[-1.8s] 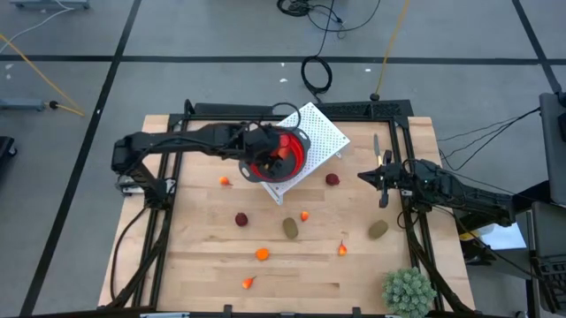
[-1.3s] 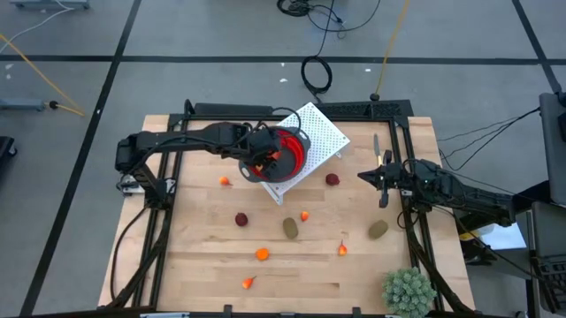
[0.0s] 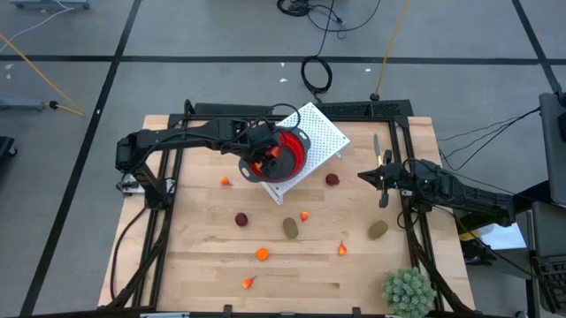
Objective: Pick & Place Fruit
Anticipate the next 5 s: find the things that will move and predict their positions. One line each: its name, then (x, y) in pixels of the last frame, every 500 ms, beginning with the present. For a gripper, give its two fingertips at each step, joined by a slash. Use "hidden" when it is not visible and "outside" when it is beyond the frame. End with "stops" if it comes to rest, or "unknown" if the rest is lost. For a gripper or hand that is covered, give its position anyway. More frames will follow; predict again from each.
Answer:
robot's left gripper: (262, 154)/(272, 163) (261, 151)/(273, 163) (267, 136)/(277, 144) (262, 160)/(268, 163) (261, 189)/(261, 190) (256, 210)/(257, 211) (245, 230)/(246, 230) (232, 232)/(238, 232) (224, 232)/(241, 231) (226, 229)/(247, 227) (231, 214)/(252, 214)

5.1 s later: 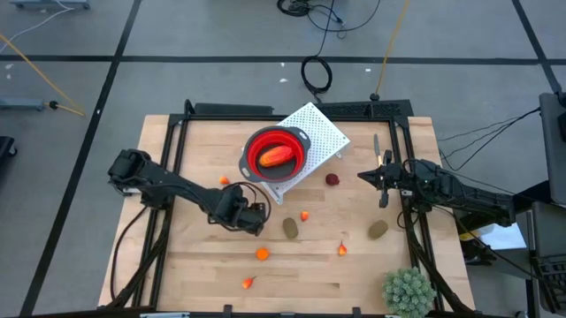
dark red pomegranate: hidden hidden hidden hidden hidden hidden hidden hidden (265, 222) (258, 242) (247, 242)
robot's left gripper: (231, 214)/(252, 213) (229, 218)/(250, 217) (227, 221)/(248, 220) (228, 218)/(248, 217) (232, 218)/(244, 218) (231, 221)/(243, 221) (239, 213)/(249, 214) (265, 203)/(272, 211) (277, 211)/(277, 229) (267, 236)/(260, 258) (263, 242)/(254, 264)

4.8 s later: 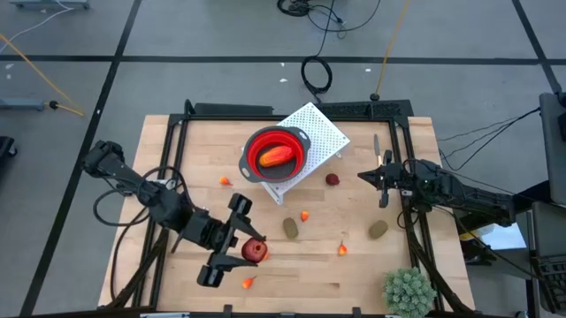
dark red pomegranate: (254, 250) (237, 230) (230, 212) (260, 205) (279, 187) (280, 158) (275, 147) (268, 148) hidden hidden hidden
robot's left gripper: (264, 244)/(256, 266) (246, 220)/(238, 243) (226, 201)/(219, 226) (277, 207)/(276, 226) (286, 180)/(291, 191) (285, 146)/(292, 158) (281, 137)/(287, 149) (268, 137)/(274, 148) (269, 140)/(274, 151) (268, 140)/(274, 152) (267, 131)/(275, 146)

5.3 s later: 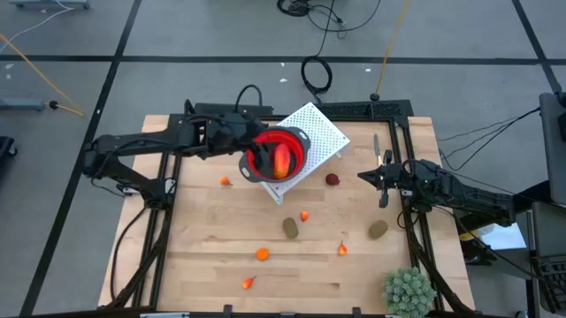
robot's left gripper: (269, 125)/(278, 141) (269, 151)/(278, 164) (261, 193)/(270, 203) (257, 224)/(268, 232) (258, 246)/(272, 250) (252, 262)/(268, 263) (251, 257)/(268, 257) stops

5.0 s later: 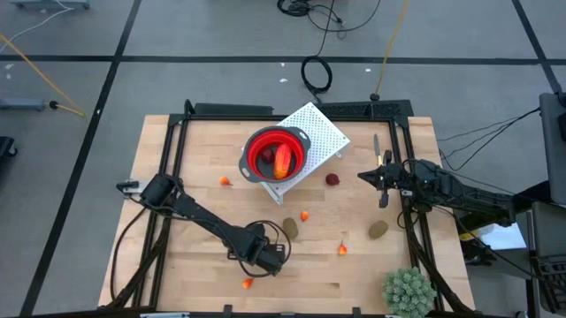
small orange: hidden hidden hidden (278, 235) (270, 254) (263, 272) (252, 284) (232, 260) (219, 241) (258, 216) (303, 187)
robot's left gripper: (253, 253)/(268, 254) (253, 253)/(267, 254) (259, 251)/(267, 252) (289, 223)/(295, 230) (302, 223)/(300, 238) (274, 268)/(266, 285) (259, 285)/(251, 299) (237, 265)/(228, 284) (218, 232)/(211, 254) (297, 224)/(292, 241) (307, 180)/(311, 188)

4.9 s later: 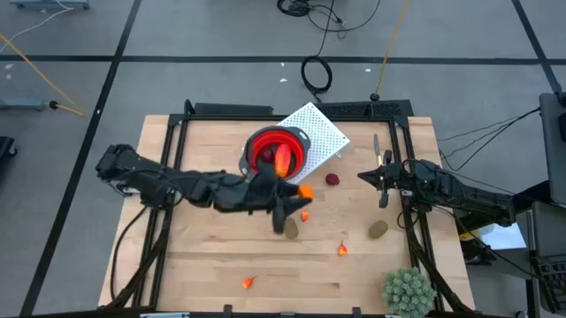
small orange: (304, 193) (298, 161) (276, 155) (269, 159) hidden hidden hidden hidden (267, 169) stops
robot's left gripper: (309, 188)/(312, 197) (300, 158)/(305, 164) (275, 153)/(282, 159) (268, 157)/(274, 163) (266, 161)/(272, 167) (266, 160)/(272, 166) (265, 159)/(273, 168) (261, 151)/(271, 160) (249, 157)/(260, 164) (249, 175)/(259, 183) (249, 176)/(258, 187)

